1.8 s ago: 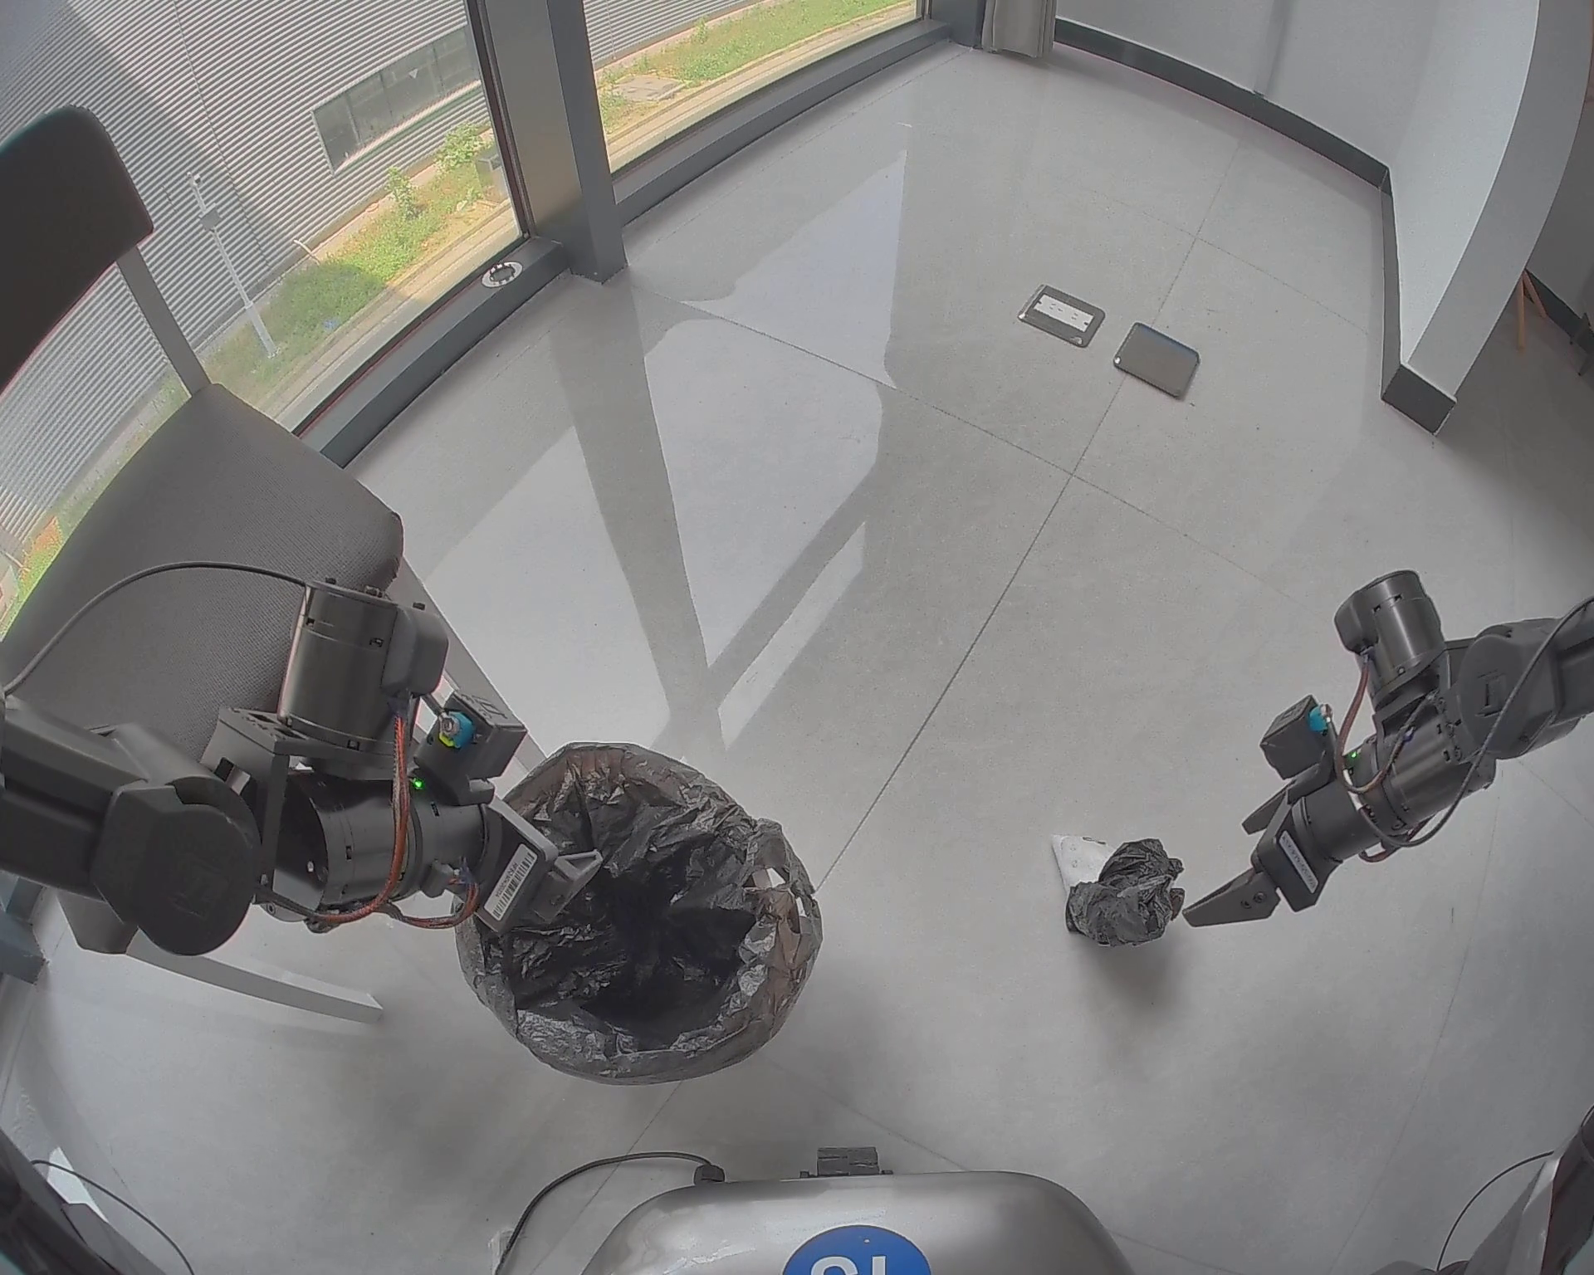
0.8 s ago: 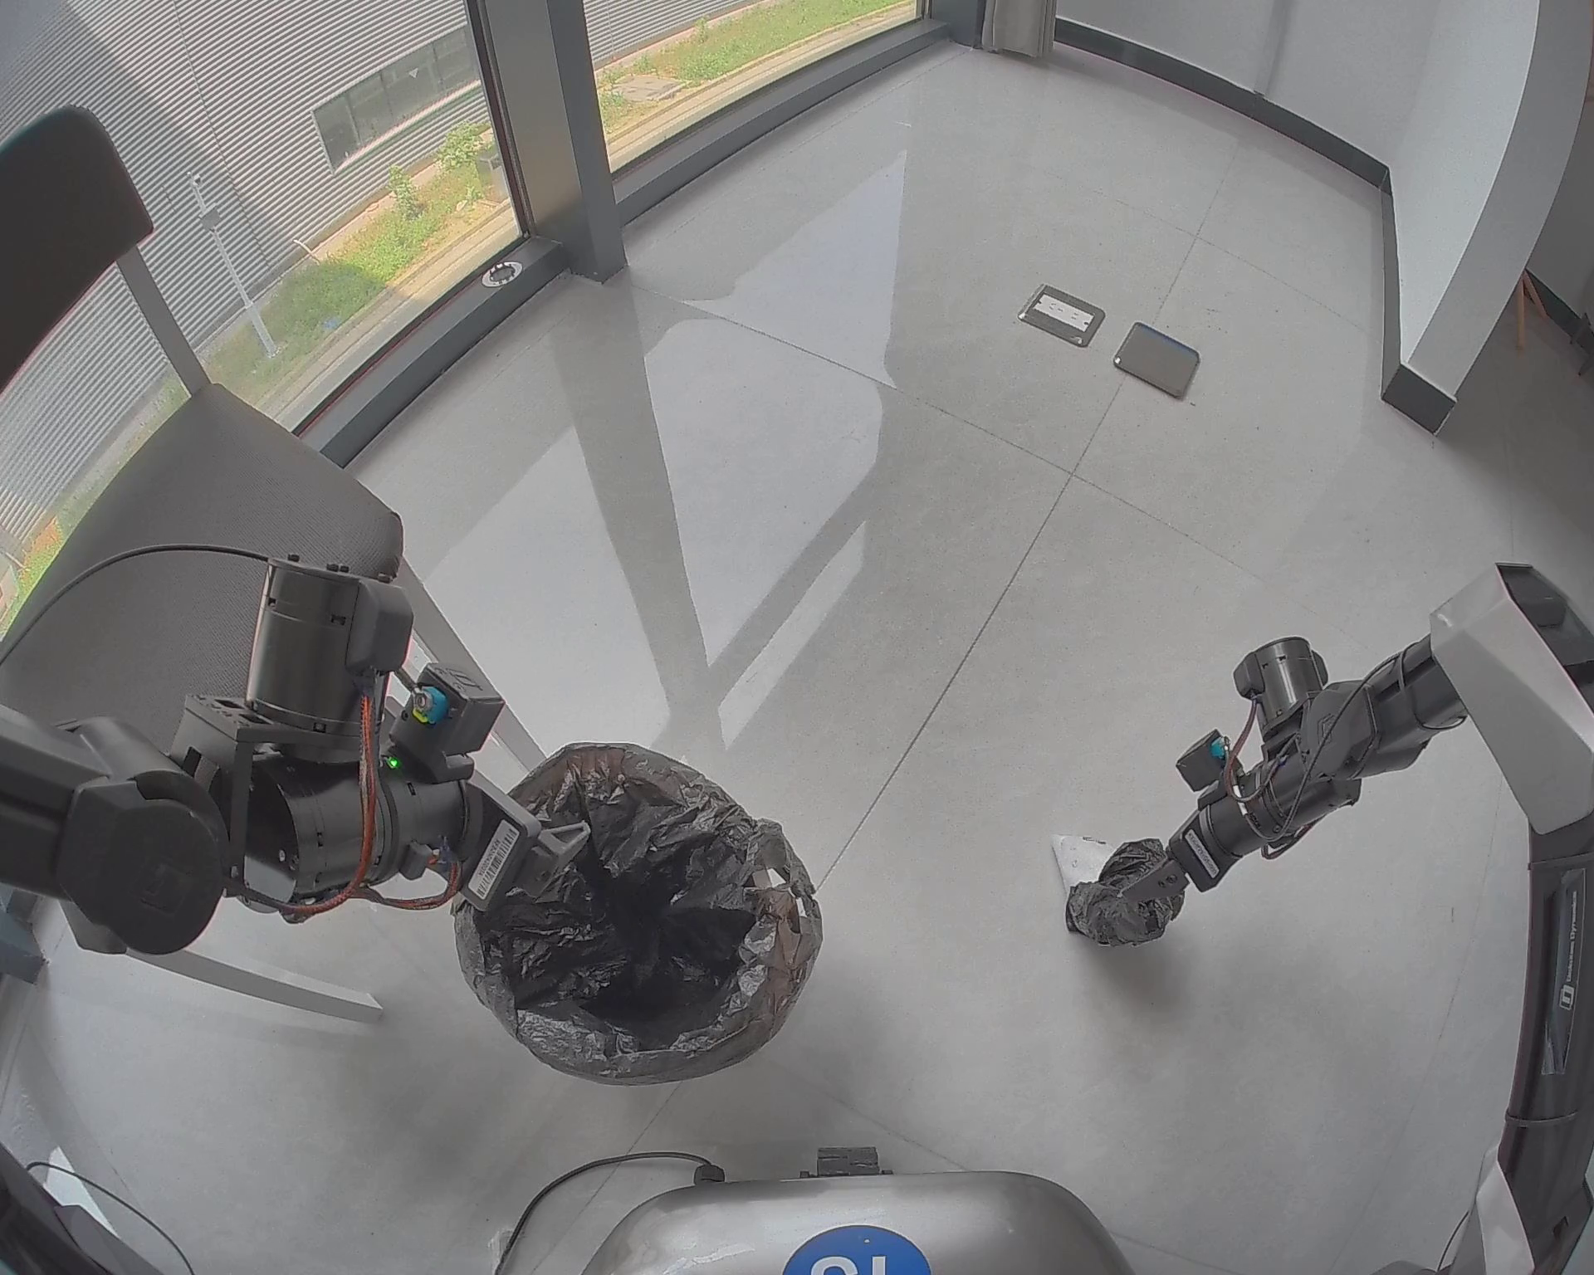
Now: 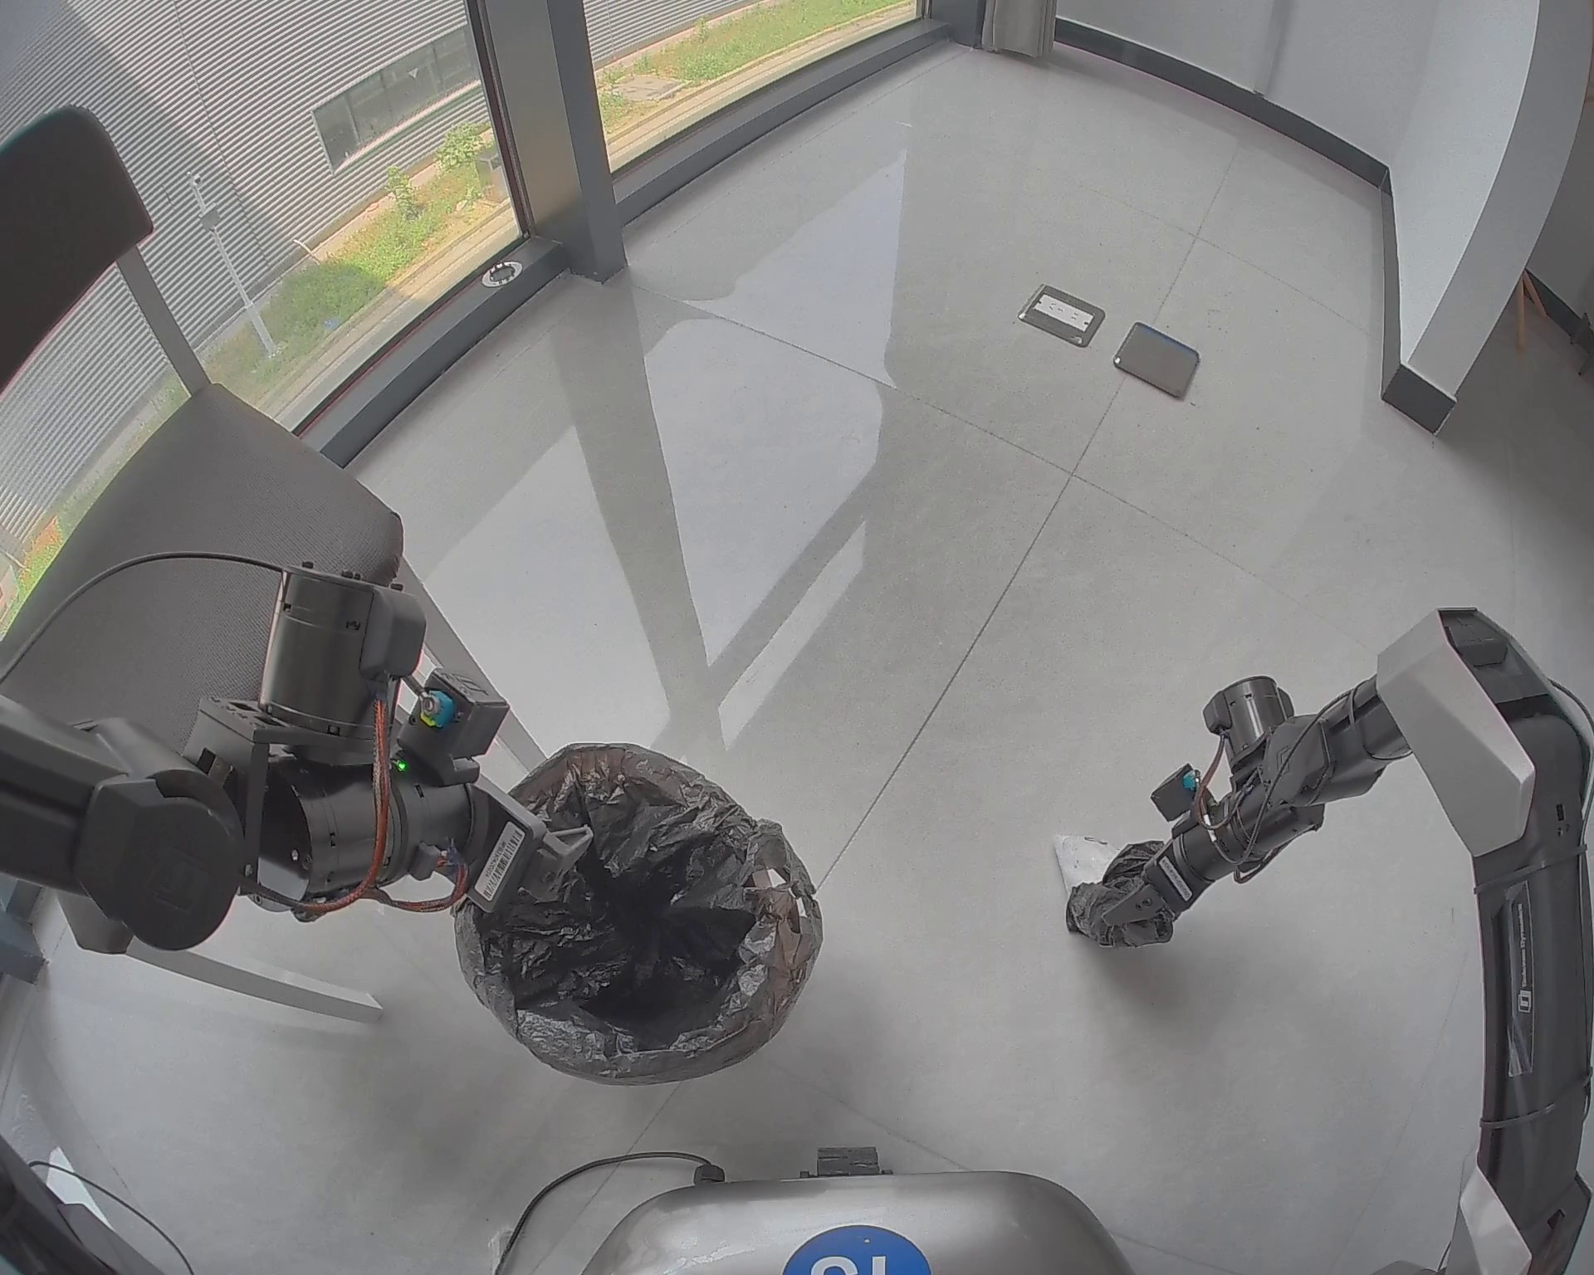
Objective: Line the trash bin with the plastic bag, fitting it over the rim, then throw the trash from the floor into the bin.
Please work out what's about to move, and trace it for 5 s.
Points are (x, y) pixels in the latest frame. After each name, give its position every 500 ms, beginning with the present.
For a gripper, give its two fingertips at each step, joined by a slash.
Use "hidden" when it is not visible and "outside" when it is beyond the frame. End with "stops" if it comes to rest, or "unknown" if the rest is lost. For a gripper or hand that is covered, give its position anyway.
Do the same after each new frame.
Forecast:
crumpled black and white trash: (1118, 891) (1085, 833) (1052, 775) (909, 728) (753, 794) (660, 877) (638, 913) (633, 923) (648, 945) (663, 961) (665, 961)
robot's left gripper: (464, 742)/(582, 837) (469, 755)/(585, 850) (456, 782)/(567, 875) (394, 796)/(498, 887) (364, 794)/(469, 884) (365, 783)/(471, 875) (361, 774)/(467, 866) (356, 766)/(465, 857) (354, 764)/(463, 856) (364, 776)/(474, 869) (395, 795)/(511, 879)
robot's right gripper: (1107, 916)/(1162, 861) (1136, 882)/(1139, 879) (1128, 786)/(1131, 783) (930, 710)/(933, 705) (770, 727)/(773, 719) (686, 863)/(688, 855) (646, 909)/(648, 903) (647, 912)/(649, 906) (623, 928)/(645, 862) (581, 942)/(623, 823) (734, 878)/(811, 784)

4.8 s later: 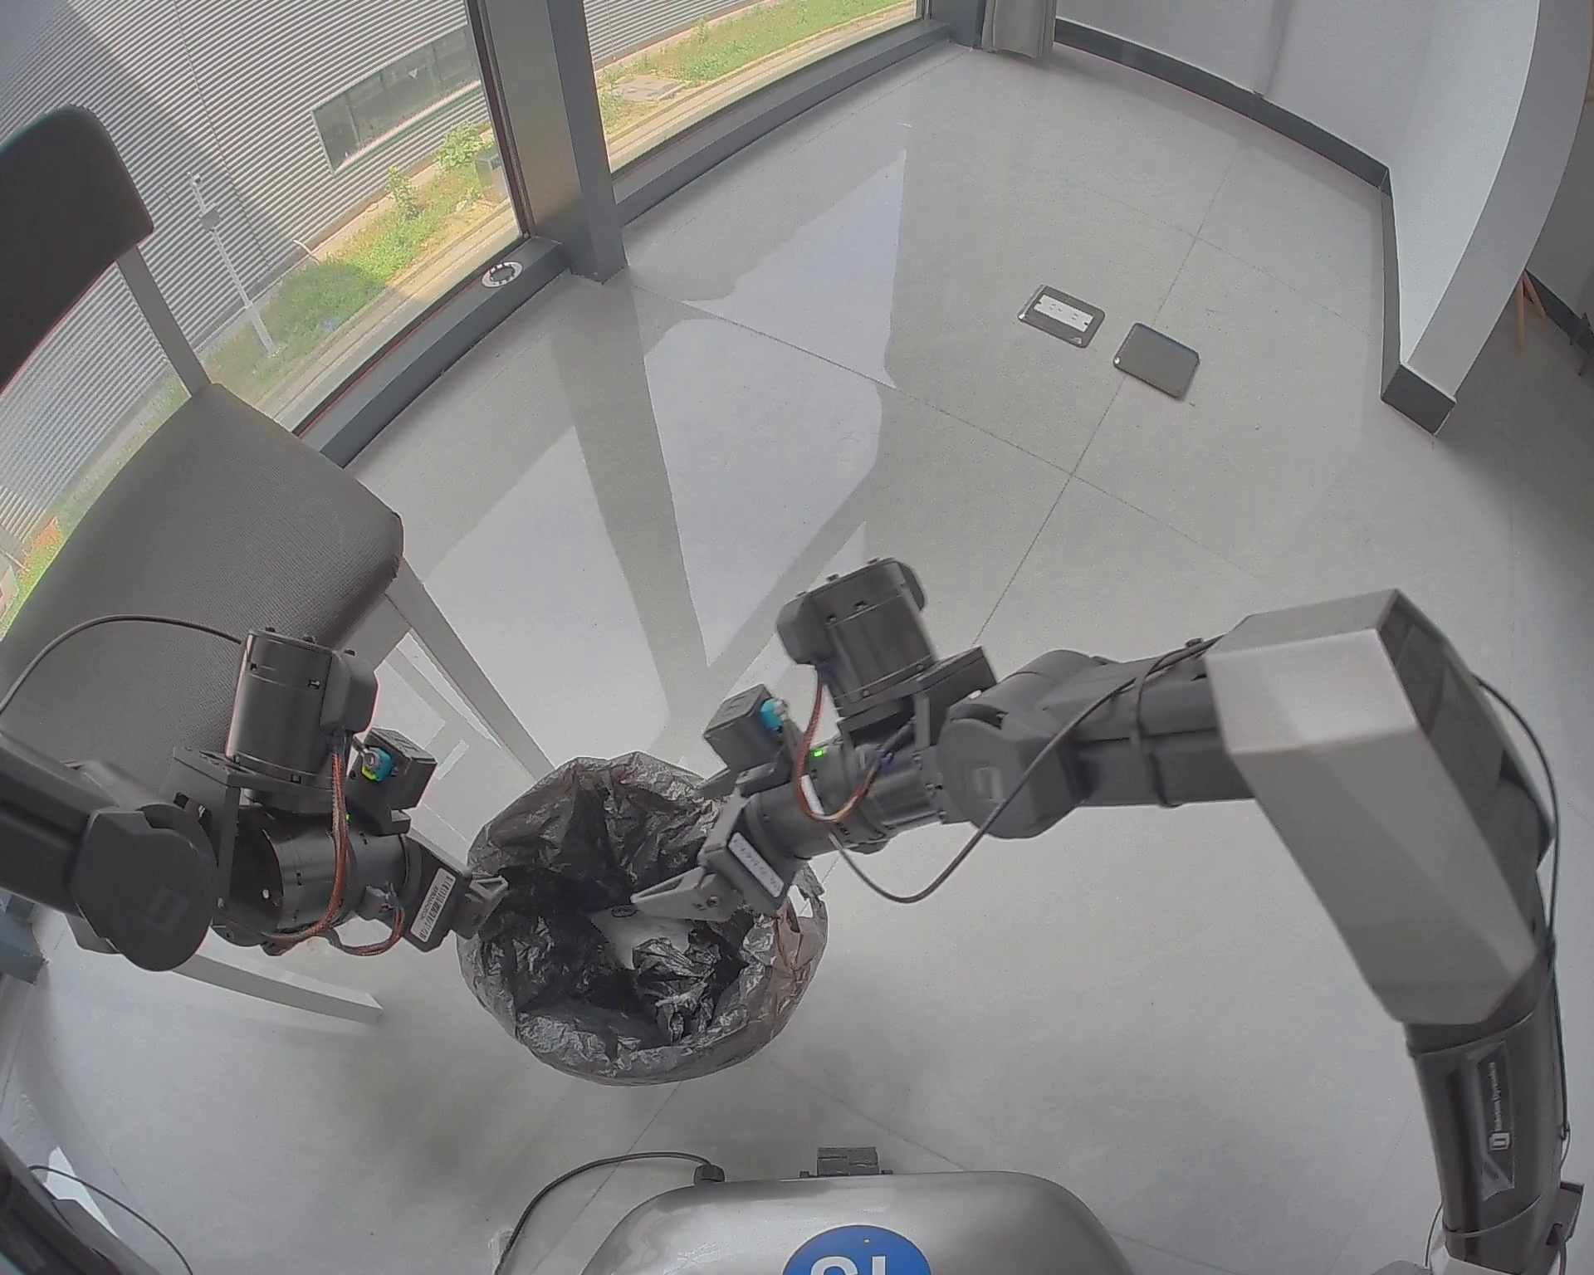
robot's left gripper: (384, 803)/(498, 887) (387, 756)/(512, 839) (195, 721)/(327, 785) (21, 953)/(141, 1029) outside/(79, 1218) outside/(84, 1246) outside/(106, 1070) (94, 1071)/(214, 1131) (93, 1073)/(209, 1126) (100, 1075)/(216, 1132) (126, 1081)/(244, 1161)
robot's right gripper: (638, 898)/(703, 795) (930, 822)/(1021, 734) (1193, 800)/(1290, 719) (1428, 850)/(1518, 766) (1573, 1080)/outside (1568, 1049)/outside (1528, 1048)/outside (1521, 1050)/(1590, 1008) (1494, 1080)/(1586, 1002) (1475, 1108)/(1566, 1012) (1497, 1077)/(1583, 1004)

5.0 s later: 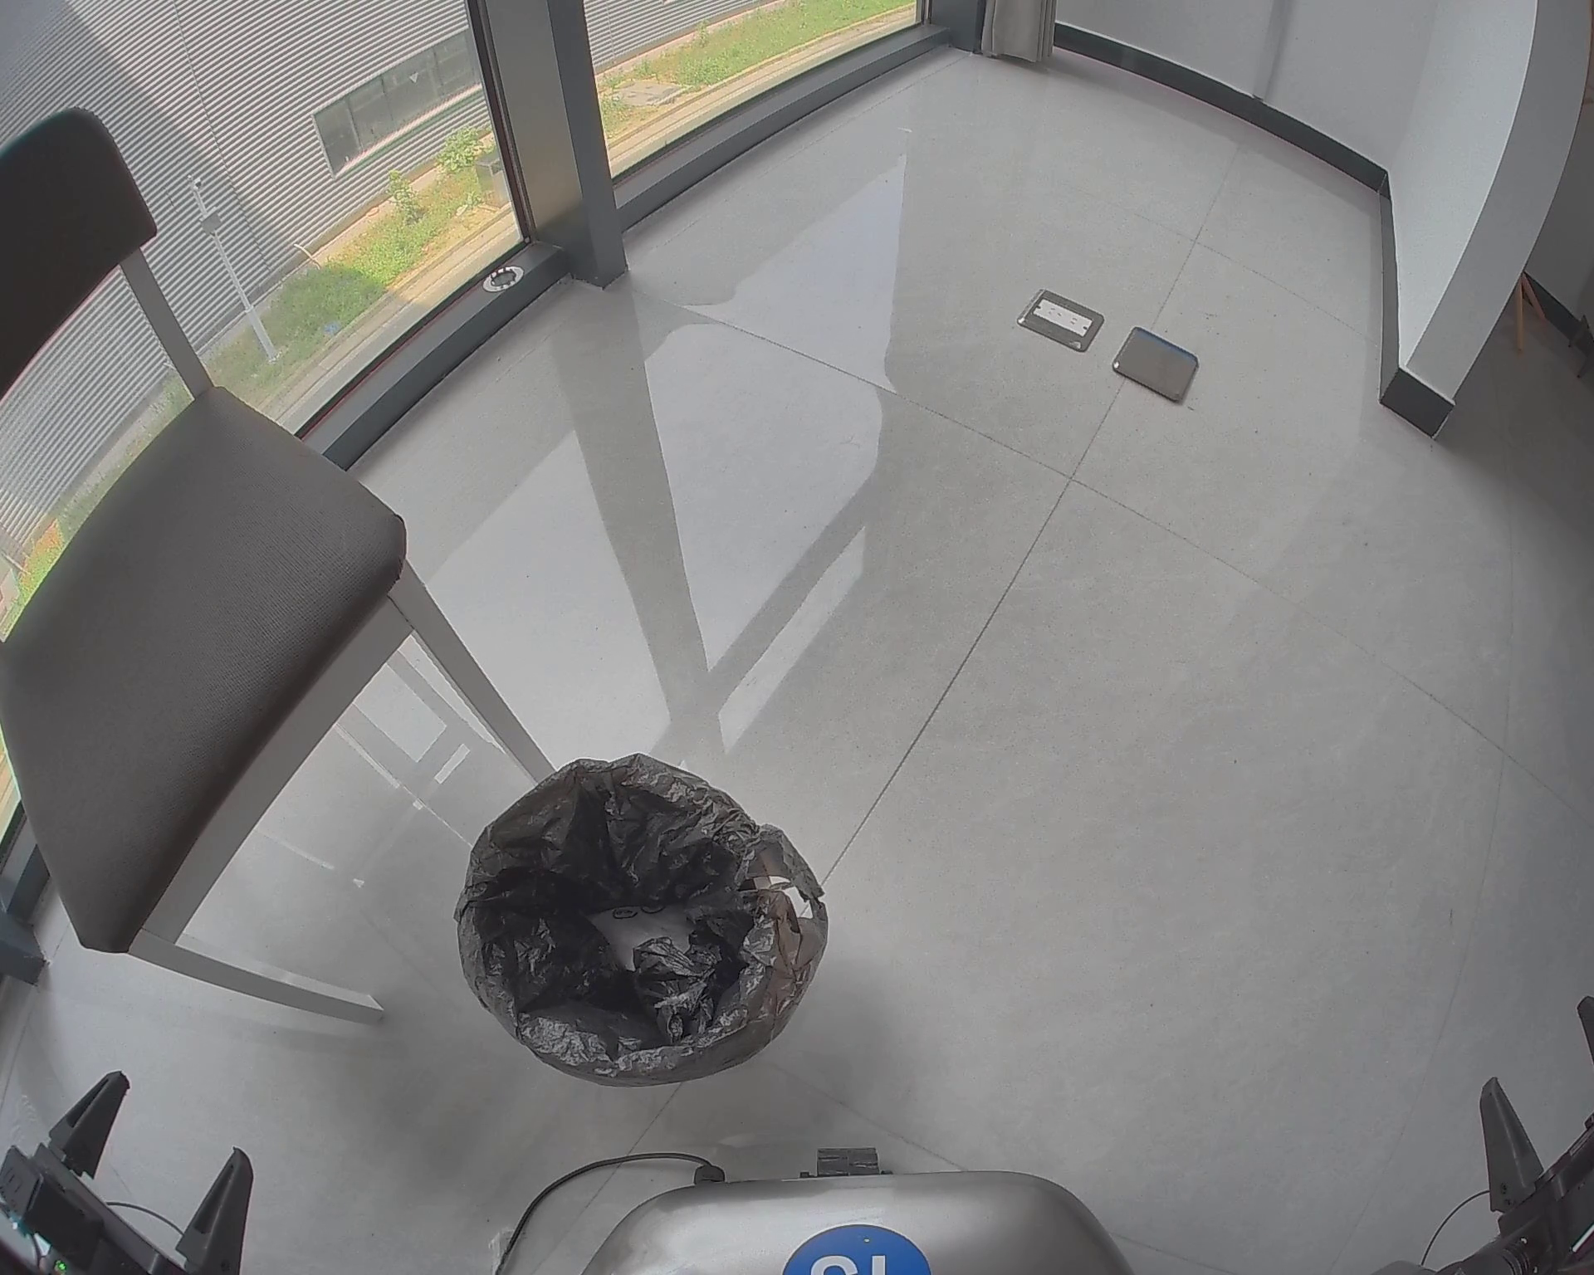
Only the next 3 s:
robot's left gripper: (126, 1081)/(244, 1161) (95, 1073)/(212, 1141) stops
robot's right gripper: (1497, 1077)/(1583, 1004) (1483, 1096)/(1571, 1016) (1488, 1091)/(1568, 1016) (1511, 1066)/(1589, 994) (1467, 1120)/(1578, 994) (1494, 1081)/(1589, 994) (1498, 1074)/(1583, 1011)

